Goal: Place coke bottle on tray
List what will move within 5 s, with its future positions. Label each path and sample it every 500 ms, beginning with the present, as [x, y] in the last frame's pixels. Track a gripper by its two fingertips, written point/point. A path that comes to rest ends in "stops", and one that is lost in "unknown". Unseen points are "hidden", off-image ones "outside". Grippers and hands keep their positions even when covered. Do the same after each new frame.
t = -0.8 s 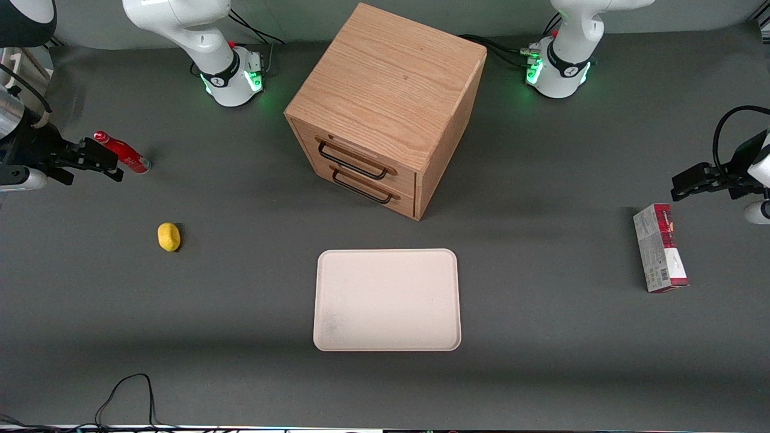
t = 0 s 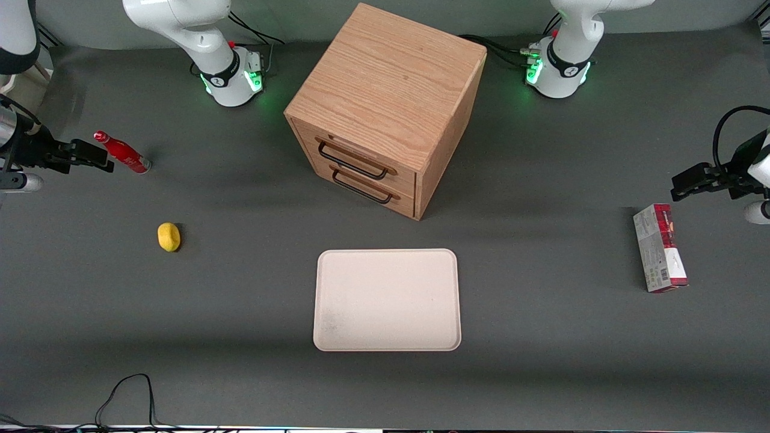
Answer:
red coke bottle: [124, 153] [124, 153] [124, 153] [124, 153] [124, 153] [122, 156] [122, 174] [124, 204] [126, 233] [216, 266] [306, 300]
left gripper: [112, 167]/[106, 152] [111, 155]/[109, 143] [111, 144]/[113, 134] [117, 140]/[117, 127] [114, 140]/[115, 129] [109, 144]/[112, 132] [108, 162]/[112, 151] [111, 192]/[115, 181] [113, 221]/[118, 210] [207, 256]/[213, 245] [301, 291]/[308, 279]

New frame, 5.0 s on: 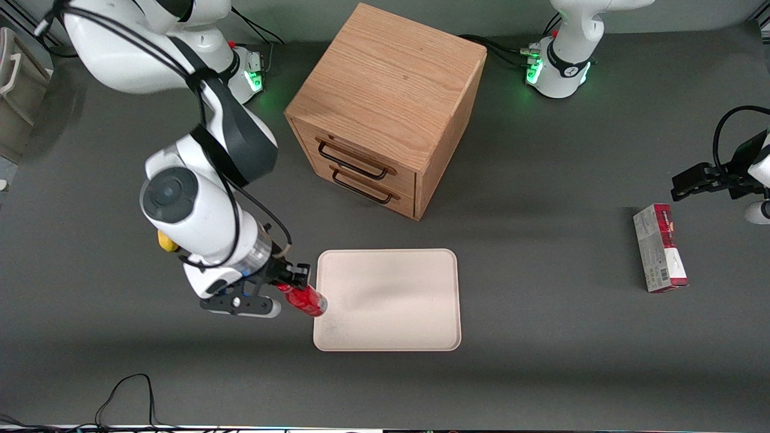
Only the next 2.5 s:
red coke bottle: [306, 300] [324, 316] [329, 317] stops
left gripper: [301, 291]/[308, 279] [325, 313]/[332, 301] [333, 316]/[339, 305] [324, 313]/[329, 300] [271, 283]/[275, 269] [223, 253]/[226, 238]

